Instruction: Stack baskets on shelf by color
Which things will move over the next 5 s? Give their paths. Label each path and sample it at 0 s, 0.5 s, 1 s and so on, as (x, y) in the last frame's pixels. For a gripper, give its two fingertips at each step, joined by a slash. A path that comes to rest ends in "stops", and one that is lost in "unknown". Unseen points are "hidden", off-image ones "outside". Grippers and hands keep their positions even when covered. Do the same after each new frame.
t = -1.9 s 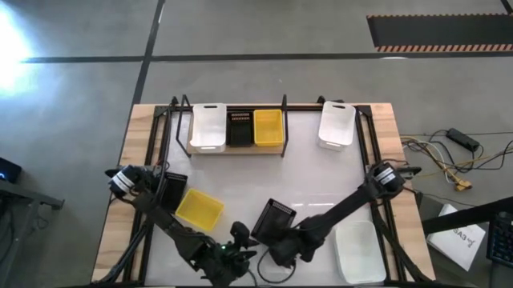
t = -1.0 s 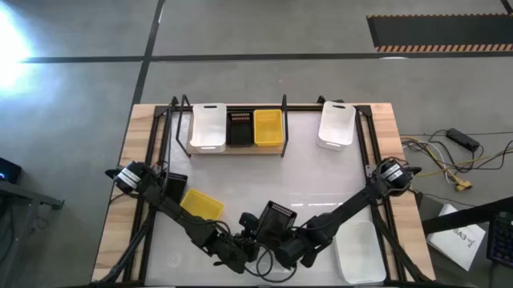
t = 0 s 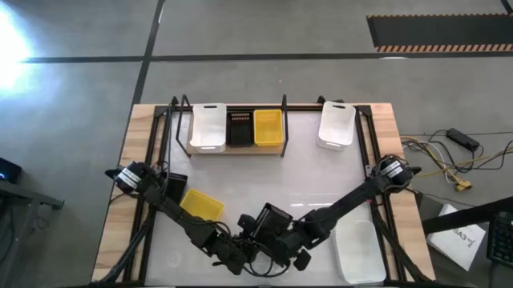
black basket: (271, 226) (269, 223) (263, 205) (251, 163) (240, 122) (240, 124) stops
robot's left gripper: (262, 243)/(262, 243) (261, 241)/(261, 241) (259, 232)/(259, 232) (243, 176)/(243, 176) (238, 138)/(238, 138) (237, 140)/(237, 140) (236, 137)/(237, 141) (240, 132)/(242, 139) (234, 197)/(236, 205) (224, 221)/(229, 227) (209, 209)/(219, 217)
robot's right gripper: (273, 248)/(271, 245) (277, 261)/(273, 257) (293, 266)/(291, 263) (304, 255)/(304, 253) (302, 252)/(301, 249) (301, 254)/(301, 251) (301, 253)/(301, 251) (300, 250)/(300, 248) (297, 241)/(297, 239) (293, 236)/(294, 234) (294, 235)/(294, 233)

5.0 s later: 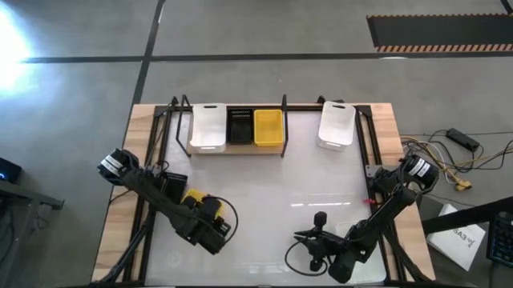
yellow basket: (200, 210) (201, 209) (246, 210) (265, 210) (265, 208) (265, 208) (265, 207) (256, 167) (265, 122) (266, 125) (267, 128)
robot's left gripper: (209, 209)/(219, 217) (216, 214)/(221, 219) (256, 231)/(256, 231) (270, 225)/(271, 230) (255, 217)/(259, 229) (236, 226)/(241, 237) (238, 229)/(243, 240) stops
robot's right gripper: (294, 235)/(294, 233) (295, 235)/(295, 233) (300, 241)/(300, 239) (298, 244)/(298, 241) (276, 244)/(274, 234) (266, 232)/(265, 224) (266, 226)/(266, 224) (259, 186)/(259, 186) (263, 138)/(263, 138) (267, 140)/(267, 140) (271, 146)/(271, 139)

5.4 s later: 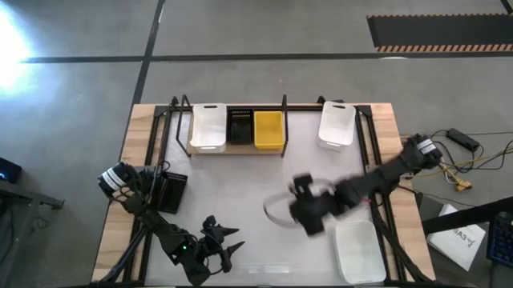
white basket: (359, 252) (359, 252) (359, 252) (358, 252) (325, 234) (280, 213) (265, 205) (261, 202) (261, 202) (261, 202) (254, 198)
robot's left gripper: (239, 230)/(244, 241) (239, 230)/(244, 241) (240, 228)/(245, 239) (241, 226)/(246, 237) (242, 226)/(247, 237) (249, 231)/(253, 245) (249, 233)/(253, 247) (253, 232)/(257, 245) (271, 222)/(274, 235) (269, 222)/(271, 229) (259, 228)/(259, 228)
robot's right gripper: (294, 206)/(293, 201) (351, 275)/(350, 271) outside/(364, 278) (361, 285)/(359, 277) (326, 260)/(326, 260) (275, 243)/(275, 243) (259, 232)/(259, 228) (284, 236)/(283, 229) (313, 245)/(313, 241) stops

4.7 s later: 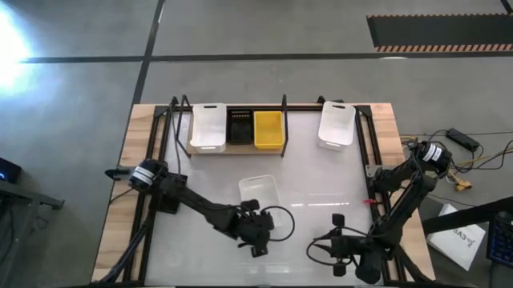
white basket: (261, 202) (249, 195) (234, 185) (219, 155) (207, 124) (201, 117) (203, 122) stops
robot's left gripper: (268, 227)/(268, 228) (252, 222)/(252, 222) (235, 208)/(235, 208) (221, 180)/(221, 180) (208, 144)/(208, 144) (209, 142)/(209, 142) (206, 145)/(206, 145) (206, 138)/(207, 146) (216, 121)/(221, 126) (225, 113)/(229, 117) (218, 138)/(220, 144)

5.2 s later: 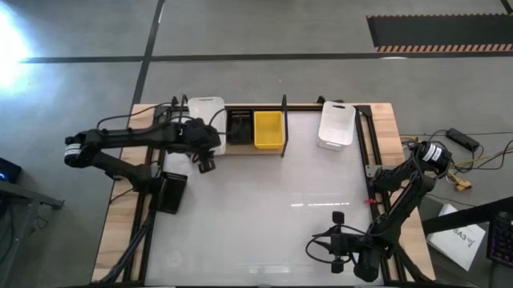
robot's left gripper: (211, 142)/(213, 150) (209, 144)/(209, 145) (213, 140)/(213, 140) (214, 146)/(214, 147) (224, 152)/(225, 160) (213, 160)/(214, 163) (201, 147)/(201, 150) (200, 142)/(202, 145) (231, 169)/(232, 172) (238, 186)/(239, 189) (237, 185)/(238, 189)
robot's right gripper: (312, 240)/(313, 237) (312, 240)/(313, 237) (312, 240)/(313, 237) (313, 240)/(313, 237) (313, 240)/(313, 237) (313, 239)/(313, 237) (312, 240)/(313, 237) (310, 232)/(311, 229) (304, 161)/(304, 161) (290, 143)/(290, 143) (283, 145)/(283, 145)

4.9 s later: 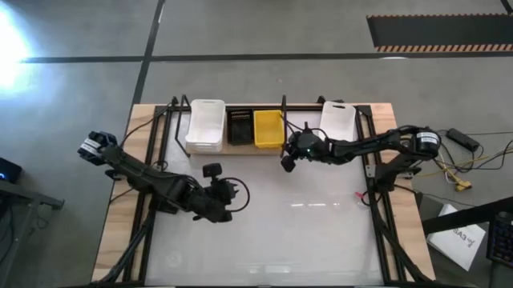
black basket: (169, 193) (169, 193) (169, 193) (169, 193) (169, 193) (183, 190) (205, 185) (226, 168) (239, 118) (240, 121) (240, 125)
robot's left gripper: (237, 185)/(238, 189) (237, 186)/(238, 190) (238, 202)/(239, 206) (188, 207)/(189, 210) (168, 206)/(169, 216) (169, 203)/(168, 213) (187, 221)/(187, 221) (236, 184)/(236, 184) (249, 130)/(249, 130) (249, 135)/(249, 135) (248, 132)/(249, 137)
robot's right gripper: (281, 145)/(281, 145) (313, 147)/(313, 147) (333, 145)/(334, 142) (328, 146)/(331, 142) (317, 169)/(318, 166) (315, 213)/(314, 210) (320, 233)/(320, 230) (313, 241)/(313, 238) (310, 244)/(310, 242) stops

